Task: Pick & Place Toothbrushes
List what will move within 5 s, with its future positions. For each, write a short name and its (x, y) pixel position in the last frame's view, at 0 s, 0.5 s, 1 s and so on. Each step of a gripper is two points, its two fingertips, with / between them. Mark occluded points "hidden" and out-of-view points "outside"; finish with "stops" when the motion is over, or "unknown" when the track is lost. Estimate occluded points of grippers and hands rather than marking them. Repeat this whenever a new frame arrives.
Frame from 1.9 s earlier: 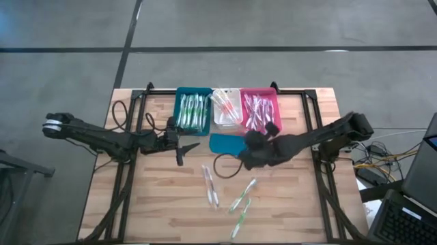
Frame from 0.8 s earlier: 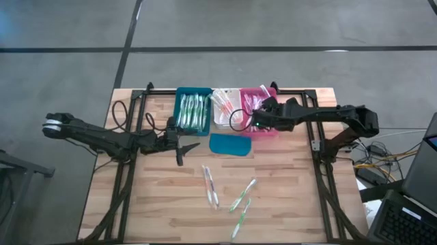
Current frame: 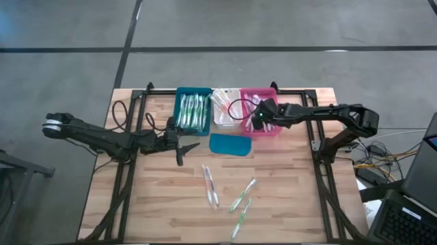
robot's left gripper: (198, 132)/(200, 143) (198, 132)/(200, 143) (198, 132)/(200, 143) (198, 132)/(200, 143) (198, 132)/(200, 143) (198, 132)/(200, 143) (199, 140)/(200, 151) (204, 158)/(205, 170) (217, 178)/(217, 189) (230, 189)/(231, 201) (239, 196)/(241, 207)
robot's right gripper: (266, 115)/(266, 115) (266, 117)/(266, 117) (264, 121)/(265, 121) (261, 120)/(267, 118) (260, 114)/(266, 111) (259, 118)/(262, 115) (258, 135)/(258, 134) (259, 148)/(259, 148) stops

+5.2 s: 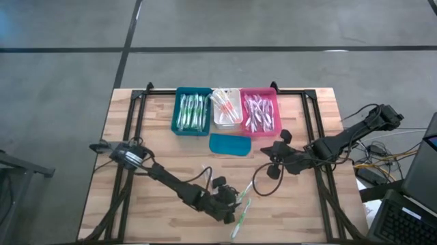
green wrapped toothbrush: (242, 195) (240, 193) (242, 191) (227, 184) (206, 141) (193, 104) (180, 101) (184, 106) (187, 111) stops
robot's left gripper: (239, 193)/(242, 203) (236, 189)/(239, 198) (239, 190)/(240, 193) (239, 177)/(240, 178) (214, 134)/(215, 135) (187, 104)/(188, 105) (179, 102)/(180, 102) (183, 108)/(184, 108) (186, 114)/(187, 114) (187, 114)/(190, 115) (189, 111)/(195, 113)

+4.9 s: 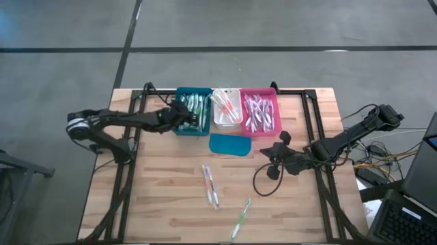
orange wrapped toothbrush: (208, 185) (208, 185) (208, 185) (208, 185) (208, 185) (208, 185) (207, 185) (205, 185) (201, 182) (197, 180) (200, 163)
robot's left gripper: (187, 111)/(193, 113) (196, 119)/(201, 122) (202, 150)/(206, 155) (202, 168)/(204, 175) (212, 197)/(207, 204) (211, 196)/(205, 201) (212, 192)/(206, 197) (211, 192)/(205, 197) (198, 193)/(195, 195) (193, 191)/(192, 191) (203, 170)/(202, 170)

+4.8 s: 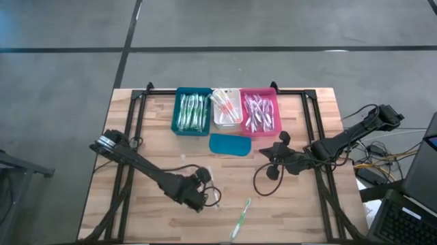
orange wrapped toothbrush: (195, 174) (208, 146) (220, 116) (223, 108) (224, 106) (223, 108) (222, 111) (222, 112) stops
robot's left gripper: (197, 181)/(196, 182) (210, 151)/(209, 152) (226, 126)/(225, 126) (229, 113)/(228, 114) (230, 108)/(229, 108) (229, 109)/(228, 110) (231, 108)/(228, 111) (227, 113)/(222, 116) (228, 115)/(224, 119) (221, 135)/(216, 141) (215, 166)/(210, 170)
robot's right gripper: (259, 150)/(259, 150) (259, 150)/(259, 150) (260, 148)/(260, 148) (264, 130)/(264, 130) (272, 112)/(272, 112) (273, 108)/(273, 108) (272, 109)/(273, 109) stops

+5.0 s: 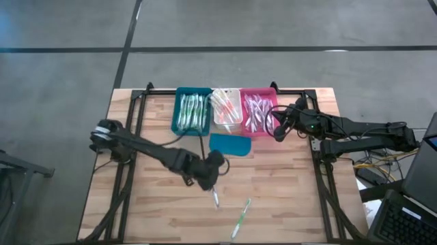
green wrapped toothbrush: (241, 218) (241, 218) (241, 218) (241, 218) (241, 218) (242, 219) (242, 215) (243, 204) (242, 196) (239, 191) (233, 184)
robot's left gripper: (215, 166)/(210, 170) (213, 175)/(208, 179) (201, 171)/(199, 176) (191, 161)/(190, 166) (192, 157)/(192, 162) (192, 157)/(193, 163) (192, 157)/(193, 163) (194, 158)/(194, 163) (200, 158)/(201, 164) (205, 160)/(206, 165) (211, 167)/(211, 170)
robot's right gripper: (271, 112)/(271, 112) (261, 143)/(261, 143) (251, 184)/(251, 183) (246, 198)/(242, 193) (250, 206)/(244, 199) (252, 206)/(247, 200) (254, 205)/(253, 204) (262, 198)/(262, 198) (257, 183)/(257, 183) (251, 173)/(251, 173) (244, 165)/(244, 165)

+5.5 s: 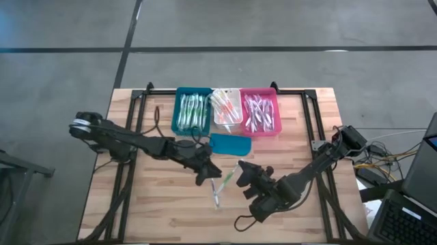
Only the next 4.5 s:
green wrapped toothbrush: (228, 178) (229, 176) (230, 172) (230, 171) (229, 164) (220, 135) (207, 105) (193, 101) (186, 105) (185, 109)
robot's left gripper: (221, 172)/(221, 176) (228, 178)/(228, 184) (226, 180)/(226, 185) (226, 182)/(226, 183) (227, 172)/(227, 173) (223, 137)/(224, 138) (209, 111)/(210, 112) (193, 107)/(194, 108) (187, 111)/(188, 112) (186, 114)/(188, 114)
robot's right gripper: (240, 160)/(240, 160) (241, 158)/(241, 158) (242, 157)/(241, 157) (242, 156)/(241, 157) (245, 164)/(242, 163) (258, 156)/(259, 150) (272, 143)/(276, 136) (283, 138)/(288, 130) stops

